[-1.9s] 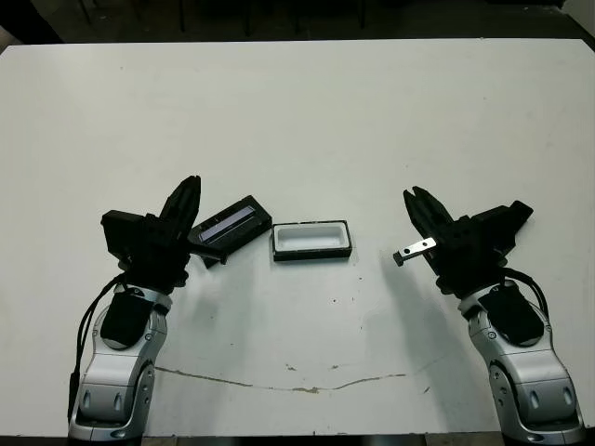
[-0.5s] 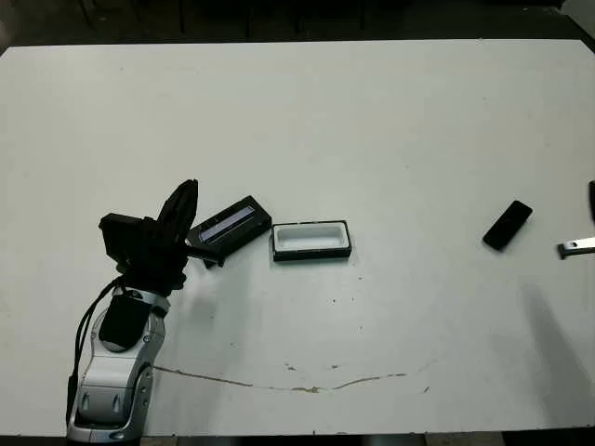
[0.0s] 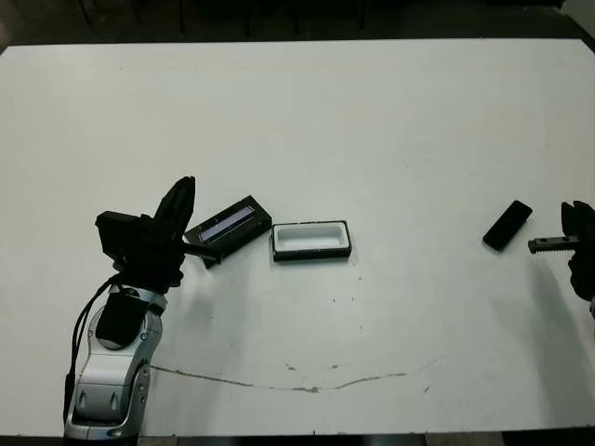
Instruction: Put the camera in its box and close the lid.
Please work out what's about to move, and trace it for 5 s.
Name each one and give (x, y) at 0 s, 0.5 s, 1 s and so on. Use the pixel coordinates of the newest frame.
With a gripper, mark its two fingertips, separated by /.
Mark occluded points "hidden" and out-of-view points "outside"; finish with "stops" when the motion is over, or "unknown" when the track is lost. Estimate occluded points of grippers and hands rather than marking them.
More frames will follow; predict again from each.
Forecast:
small black camera: (508, 226) (508, 226) (491, 216) (479, 203) (479, 203) (479, 203) (478, 202) (477, 201) (475, 199) (466, 194) (455, 187)
right gripper: (563, 203)/(575, 201) (547, 222)/(558, 219) (495, 225)/(506, 221) (479, 210)/(489, 207) (500, 214)/(510, 211) (509, 217)/(519, 214) (498, 211)/(508, 208) (498, 203)/(508, 200) (499, 196)/(508, 192) (484, 187)/(494, 182) (467, 178)/(476, 174)

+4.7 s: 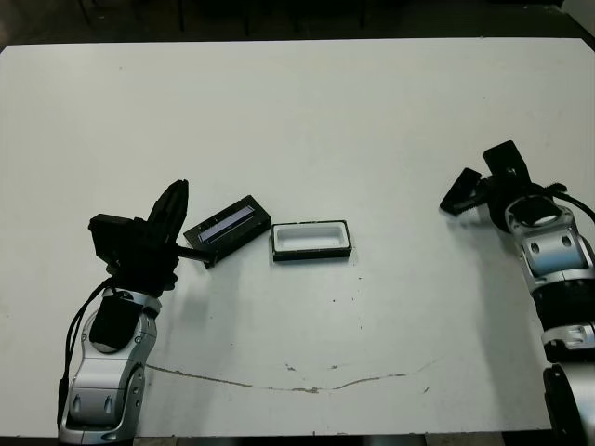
small black camera: (461, 191) (451, 184) (441, 178) (430, 177) (418, 176) stops
right gripper: (477, 183)/(486, 178) (460, 175)/(469, 171) (447, 168)/(455, 163) (443, 161)/(451, 156) (440, 154)/(447, 148) (482, 99)/(496, 92) (441, 135)/(471, 111) (419, 163)/(456, 131) (407, 183)/(449, 146) (400, 192)/(444, 155) (402, 186)/(441, 159)

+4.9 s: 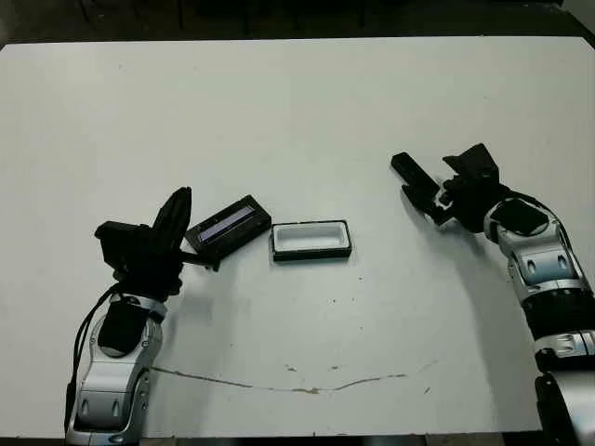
small black camera: (416, 176) (412, 177) (409, 176) (403, 144) (347, 171) (325, 213) (317, 223) (319, 224) (319, 232) (311, 234) (307, 234)
right gripper: (402, 186)/(443, 158) (402, 187)/(430, 165) (403, 186)/(418, 169) (399, 158)/(410, 137) (351, 187)/(350, 157) (332, 227)/(325, 197) (324, 235)/(317, 207) (325, 236)/(318, 208) (326, 243)/(318, 216) (319, 245)/(312, 219) (315, 246)/(307, 219)

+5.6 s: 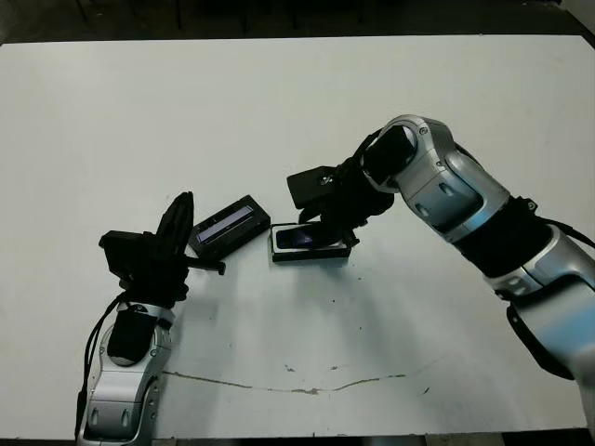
black box lid with stripe: (228, 231) (228, 231) (228, 231) (228, 231) (228, 231) (228, 231) (228, 231) (227, 231) (226, 229) (230, 228) (220, 198)
left gripper: (184, 192)/(192, 192) (186, 193)/(192, 193) (180, 188)/(187, 188) (155, 150)/(181, 170) (187, 164)/(218, 210) (205, 178)/(236, 234) (201, 190)/(233, 243) (200, 200)/(233, 248) (200, 206)/(232, 249) (211, 213)/(234, 248) (202, 192)/(226, 219)
right gripper: (312, 248)/(298, 222) (317, 240)/(296, 189) (334, 145)/(366, 72) (424, 165)/(452, 141) (428, 163)/(441, 152) (427, 161)/(433, 155) (424, 163)/(430, 157) (422, 165)/(429, 158) (421, 166)/(428, 159) stops

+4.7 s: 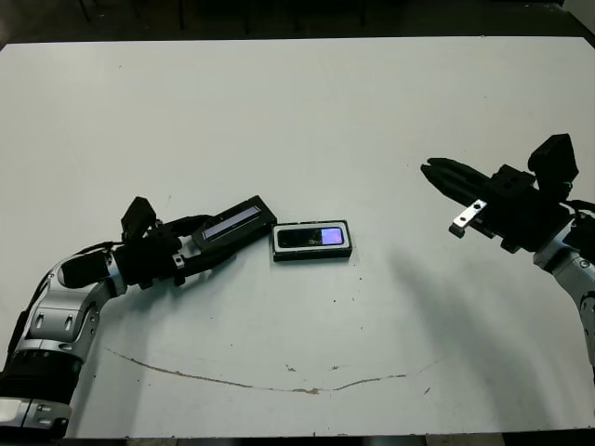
black box lid with stripe: (233, 230) (211, 177) (244, 197) (276, 216) (295, 227) (305, 231) (315, 235) (319, 238) (317, 240) (312, 240) (312, 240)
left gripper: (218, 217)/(236, 249) (192, 176)/(219, 200) (227, 190)/(245, 217) (261, 204)/(271, 235) (280, 212)/(288, 246) (289, 216)/(298, 254) (297, 221)/(308, 261) (303, 222)/(311, 263) (307, 221)/(314, 267) (294, 209)/(306, 257) (259, 180)/(286, 219)
right gripper: (421, 167)/(428, 160) (419, 172)/(427, 164) (419, 174)/(426, 167) (418, 176)/(424, 169) (417, 177)/(424, 171) (416, 178)/(423, 172) (416, 179)/(422, 173) stops

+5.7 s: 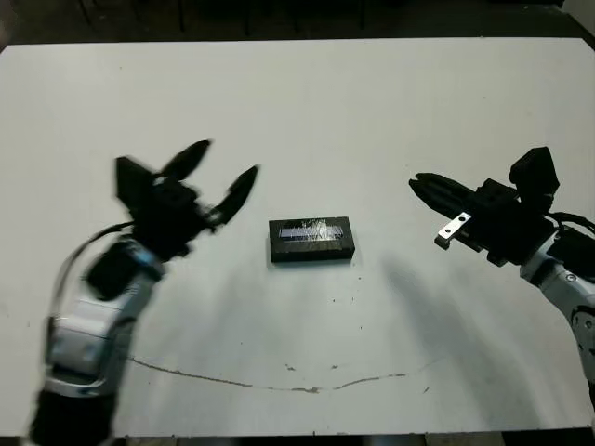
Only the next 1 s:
left gripper: (211, 140)/(259, 165) (306, 189)/(321, 195) (325, 207)/(332, 208)

